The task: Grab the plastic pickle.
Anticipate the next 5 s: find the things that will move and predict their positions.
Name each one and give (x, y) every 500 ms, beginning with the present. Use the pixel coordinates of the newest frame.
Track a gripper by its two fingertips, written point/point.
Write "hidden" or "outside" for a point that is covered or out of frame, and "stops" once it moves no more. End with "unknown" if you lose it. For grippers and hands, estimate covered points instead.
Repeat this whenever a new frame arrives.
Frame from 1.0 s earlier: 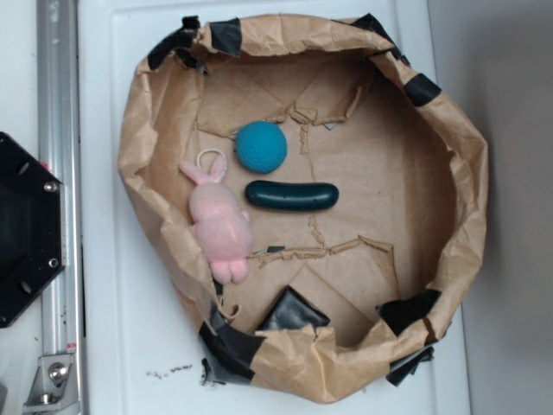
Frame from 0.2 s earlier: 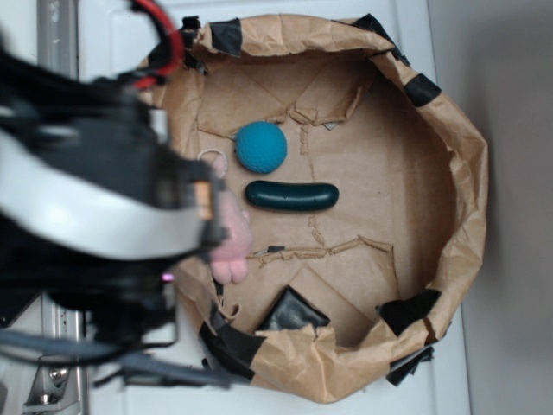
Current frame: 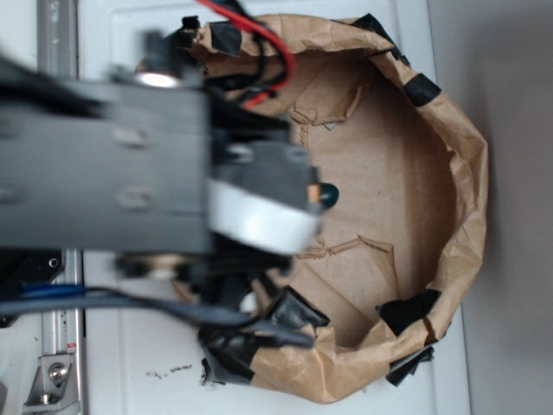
dark green plastic pickle: (292, 195) hidden hidden hidden (268, 176) (269, 176) (272, 178) (272, 182) (277, 208) stops
blue dimpled ball: hidden hidden (258, 144) (242, 143) (241, 144) (242, 145) (249, 150) (249, 157) (253, 178) (251, 171) (249, 173)
black robot gripper: (246, 298)/(246, 164) (301, 246)/(311, 136) (313, 220)/(333, 125) (298, 208)/(308, 120) (295, 188)/(272, 112) (293, 194)/(246, 119) (302, 202)/(252, 131) (300, 202)/(253, 131) (307, 225)/(264, 147) (324, 236)/(292, 152) (315, 237)/(284, 156)

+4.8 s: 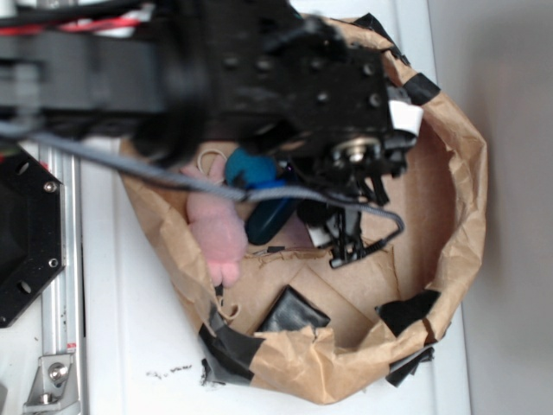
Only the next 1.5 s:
blue dimpled ball: (251, 171) (247, 176) (244, 181) (260, 179)
black robot gripper: (318, 237)/(288, 156) (310, 237)/(278, 158) (303, 237)/(268, 160) (316, 232)/(281, 156)

